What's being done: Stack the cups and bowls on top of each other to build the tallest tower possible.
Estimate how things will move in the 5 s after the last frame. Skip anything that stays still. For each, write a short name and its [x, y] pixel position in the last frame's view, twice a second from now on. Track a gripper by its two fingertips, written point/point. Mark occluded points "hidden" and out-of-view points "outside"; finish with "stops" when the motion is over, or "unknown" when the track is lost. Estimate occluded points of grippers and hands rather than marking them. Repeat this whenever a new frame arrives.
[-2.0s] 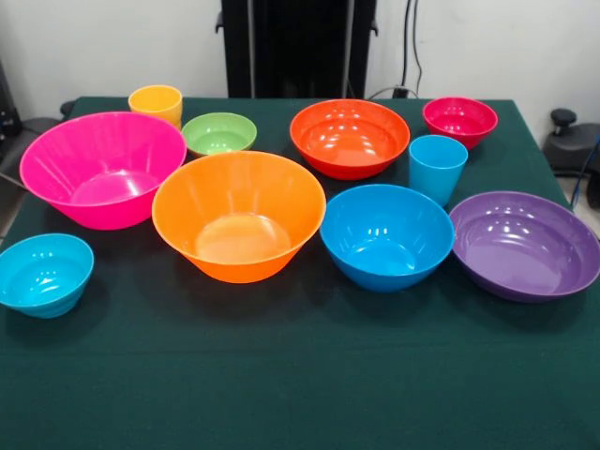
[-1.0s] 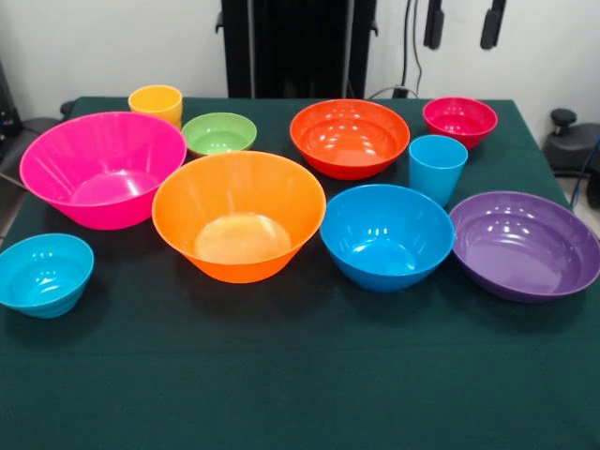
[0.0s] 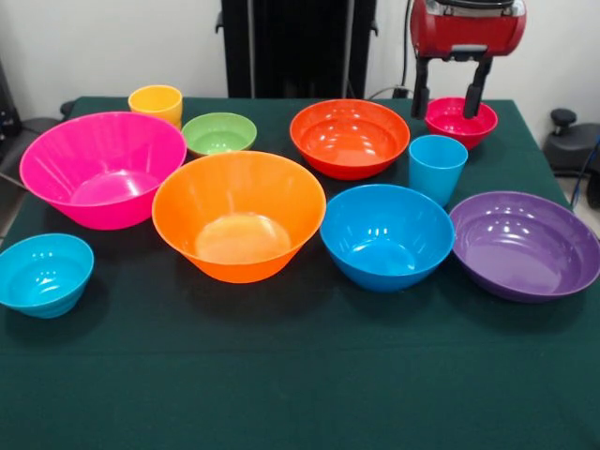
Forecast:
gripper: [467, 117]/[430, 117] [458, 104]/[419, 104] [469, 81]/[427, 81] [491, 110]/[444, 110] [508, 131]/[457, 132] [509, 145]/[455, 146] [421, 175]/[365, 176] [325, 183]/[269, 185] [244, 167]/[186, 172] [94, 161]/[31, 163] [33, 242]/outside

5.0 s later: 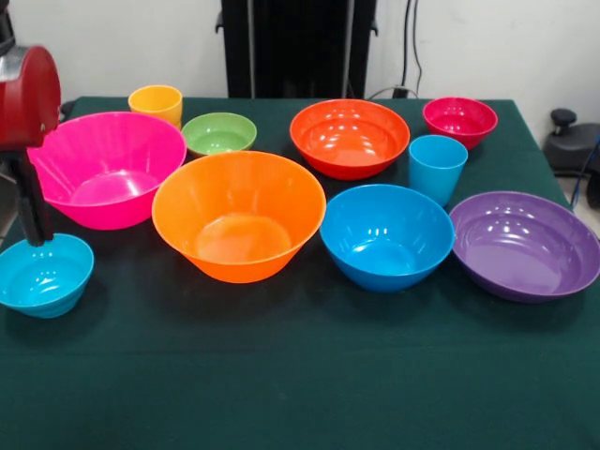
gripper: [33, 236]/outside [44, 261]/outside [43, 256]/outside [61, 256]/outside [93, 255]/[36, 257] [94, 269]/[40, 271] [132, 293]/[83, 297] [148, 303]/[101, 307] [153, 305]/[106, 309] [144, 298]/[96, 302] [99, 252]/[50, 256]

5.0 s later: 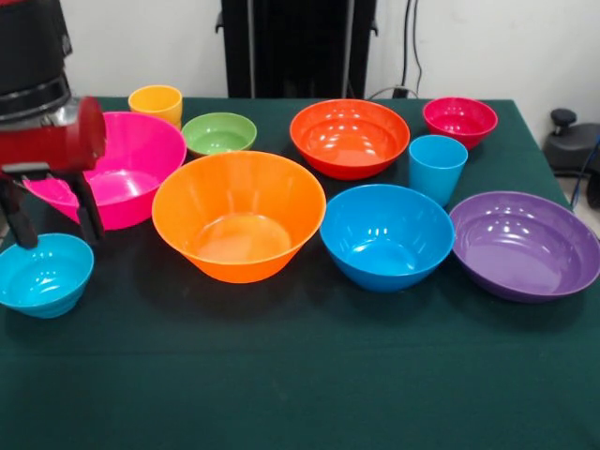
gripper: [96, 248]/[47, 252] [76, 209]/[31, 212] [95, 214]/[50, 217] [107, 218]/[61, 222] [129, 230]/[84, 236] [164, 258]/[123, 264] [185, 274]/[148, 281] [179, 246]/[143, 253] [174, 202]/[137, 208] [169, 207]/[135, 213] [160, 208]/[127, 214]

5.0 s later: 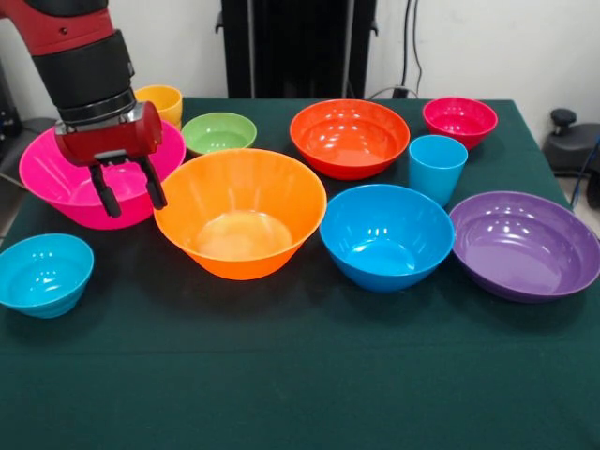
gripper: [160, 208]/[127, 214] [166, 210]/[133, 217] [174, 208]/[140, 216] [168, 190]/[133, 199] [147, 171]/[110, 181] [100, 189]/[59, 196] [57, 208]/[12, 213] [86, 251]/[45, 257] [97, 264]/[97, 264] [99, 254]/[97, 255] [98, 244]/[58, 250]

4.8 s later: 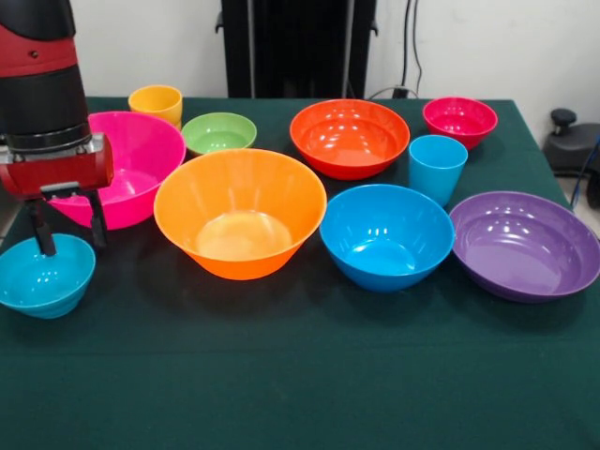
small light blue bowl: [45, 276] [45, 276] [45, 276] [55, 272] [67, 270] [50, 269] [40, 269] [34, 269] [23, 270] stops
gripper: [104, 247]/[68, 253] [95, 242]/[54, 248] [128, 256]/[89, 264] [153, 274]/[116, 282] [168, 282]/[133, 291] [158, 280]/[122, 288] [141, 277]/[104, 284] [138, 277]/[101, 285] [122, 272]/[84, 280] [105, 246]/[64, 254] [115, 247]/[75, 256]

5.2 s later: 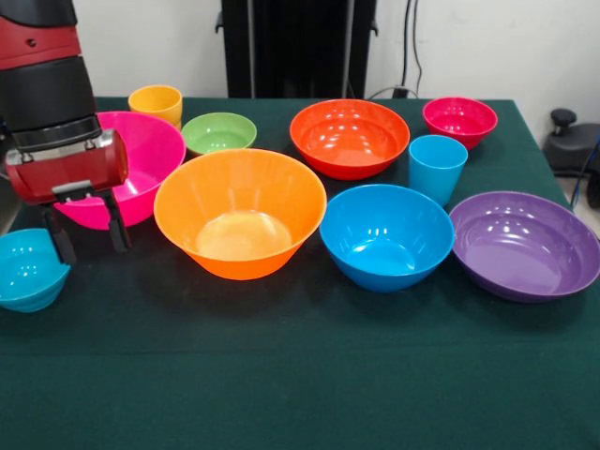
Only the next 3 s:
gripper: [123, 251]/[84, 260] [122, 254]/[84, 264] [103, 250]/[64, 260] [126, 266]/[89, 276] [181, 284]/[147, 295] [177, 279]/[143, 290] [138, 237]/[98, 248]

